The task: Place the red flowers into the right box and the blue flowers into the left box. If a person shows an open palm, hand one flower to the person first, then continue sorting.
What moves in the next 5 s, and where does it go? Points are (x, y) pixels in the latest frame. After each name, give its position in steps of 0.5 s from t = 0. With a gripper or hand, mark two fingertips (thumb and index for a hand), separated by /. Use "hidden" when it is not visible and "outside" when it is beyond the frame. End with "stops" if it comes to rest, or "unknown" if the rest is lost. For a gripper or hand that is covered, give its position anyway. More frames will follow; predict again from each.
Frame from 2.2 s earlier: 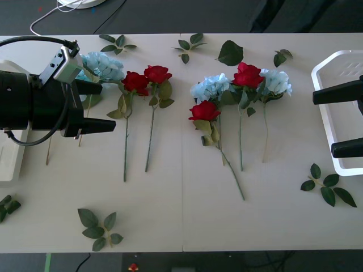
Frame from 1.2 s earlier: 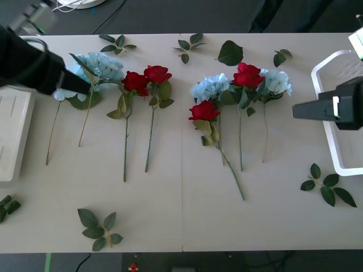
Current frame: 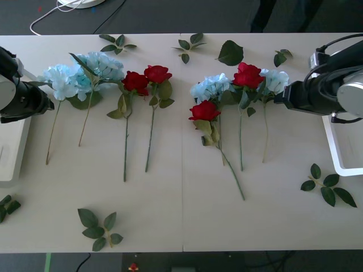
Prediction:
blue hydrangea: (59, 103) (59, 103) (59, 103) (59, 103) (60, 103) (58, 94) (55, 83) (52, 73) (18, 44) (11, 37) (11, 37)
blue hydrangea: (95, 86) (95, 86) (95, 86) (96, 86) (96, 86) (96, 83) (96, 78) (95, 74) (94, 70) stops
blue hydrangea: (271, 104) (271, 104) (271, 104) (270, 102) (270, 99) (275, 81) (282, 59) (288, 37) (304, 7) (311, 11) hidden
red rose: (244, 107) (244, 107) (243, 106) (243, 106) (243, 107) (248, 110) (255, 115) (262, 119) stops
human hand: outside outside outside outside outside outside outside (242, 45)/(234, 71) (281, 31)/(260, 59) (320, 6)/(316, 22) (314, 3)/(314, 15)
robot's left gripper: (50, 107)/(14, 112) (58, 109)/(27, 109) (77, 115)/(48, 115) (77, 123)/(48, 125) (85, 126)/(56, 127) (75, 124)/(58, 124) (67, 125)/(67, 125) (46, 94)/(46, 94) outside outside outside
robot's right gripper: (277, 100)/(309, 106) (259, 105)/(288, 107) (252, 107)/(272, 107) (262, 108)/(262, 108) (263, 105)/(263, 105) (285, 90)/(285, 90) (287, 75)/(287, 75) (278, 37)/(278, 37) outside outside outside

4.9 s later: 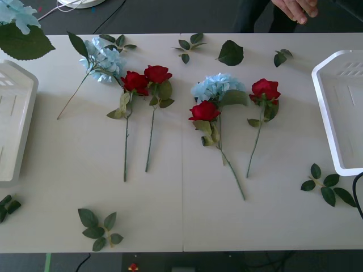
blue hydrangea: (11, 37) (11, 37) (6, 37) (2, 61) (1, 76) hidden hidden (1, 110) stops
red rose: (262, 119) (262, 119) (262, 119) (262, 119) (262, 119) (262, 119) (263, 120) (264, 121) (293, 108) (362, 79) (358, 56)
robot's left gripper: outside outside outside outside outside outside outside outside outside (17, 60)/outside (42, 73)/(22, 55)
robot's right gripper: outside outside outside (263, 68)/(288, 78) (254, 106)/(283, 115) (250, 107)/(278, 114) (255, 112)/(272, 115) (264, 112)/(264, 112) (295, 97)/(296, 97) outside outside

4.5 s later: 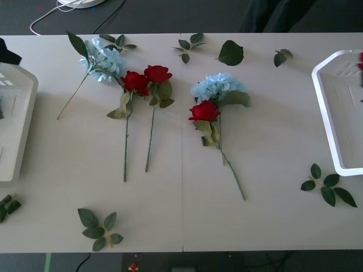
red rose: (362, 79) (358, 56) (353, 32) (327, 8) (300, 8) (287, 6) hidden hidden hidden hidden hidden
human hand: outside outside (306, 31)/(298, 48) (320, 22)/(315, 37) (307, 15)/(303, 26) (298, 7)/(290, 17) outside outside outside outside outside
robot's left gripper: (17, 60)/outside (42, 73)/(22, 55) (55, 78)/(36, 59) (55, 78)/(36, 59) (55, 78)/(36, 59) (55, 78)/(36, 59) (55, 80)/(36, 61) (64, 85)/(45, 66) (84, 94)/(67, 78) (99, 93)/(83, 80) (103, 93)/(87, 80)
robot's right gripper: outside outside (360, 24)/(360, 24) outside outside outside (289, 17)/(314, 13) (281, 48)/(311, 60) (235, 88)/(266, 96) (208, 103)/(238, 109) (214, 105)/(242, 111)

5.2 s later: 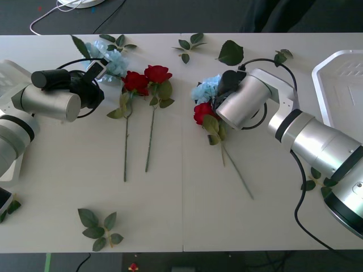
blue hydrangea: (96, 74) (99, 76) (77, 57) (22, 32) hidden hidden hidden hidden hidden hidden hidden
blue hydrangea: (218, 108) (222, 108) (225, 104) (235, 77) (239, 49) (247, 20) (268, 4) (279, 1) hidden hidden hidden
red rose: (220, 141) (215, 146) (213, 146) (209, 147) stops
human hand: outside outside outside outside outside (216, 0)/(208, 8) (252, 0)/(242, 9) (282, 4)/(274, 13) outside outside outside
robot's left gripper: (99, 90)/(91, 83) (92, 86)/(92, 85) (69, 64)/(69, 64) outside outside outside outside stops
robot's right gripper: (215, 107)/(242, 113) (221, 110)/(229, 111) (223, 105)/(224, 105) (235, 82)/(236, 82) (244, 52)/(244, 52) outside outside outside outside outside (268, 7)/outside

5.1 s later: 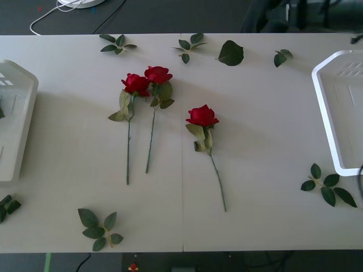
blue hydrangea: hidden (14, 108) (27, 116) stops
red rose: (207, 147) (207, 147) (207, 147) (207, 147) (207, 147) (209, 147) (229, 136) (296, 99) hidden hidden (361, 82)
robot's left gripper: outside outside outside outside (27, 51)/(0, 59) (94, 77)/(66, 81) (126, 100)/(100, 99) (140, 112)/(117, 111) (142, 119)/(120, 116) (137, 114)/(125, 113) (130, 114)/(130, 114)
robot's right gripper: (271, 19)/(299, 11) (265, 84)/(295, 76) (238, 130)/(267, 121) (202, 139)/(229, 133) (196, 131)/(214, 127) (203, 132)/(204, 132) (223, 122)/(223, 122) (297, 77)/(297, 77) outside outside outside

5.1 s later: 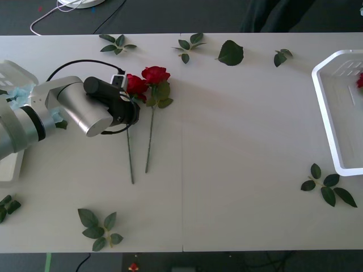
red rose: (130, 117) (107, 83) (100, 64) (105, 53) (109, 45) (109, 47) (109, 58) (105, 83) stops
human hand: outside outside outside outside (258, 9)/(251, 17) (258, 8)/(251, 16) (255, 8)/(244, 15) (254, 8)/(243, 15) stops
robot's left gripper: (130, 113)/(130, 113) (109, 73)/(109, 73) (100, 33)/(100, 33) (106, 27)/(106, 27) (106, 27)/(106, 27) (106, 27)/(106, 27) (112, 25)/(101, 30) (120, 21)/(93, 33) (107, 33)/(78, 41) (98, 63)/(68, 69) (103, 93)/(73, 94)
robot's right gripper: outside outside (356, 50)/outside (294, 51)/(321, 44) (254, 47)/(265, 50) (238, 77)/(242, 78) (237, 86)/(240, 77) stops

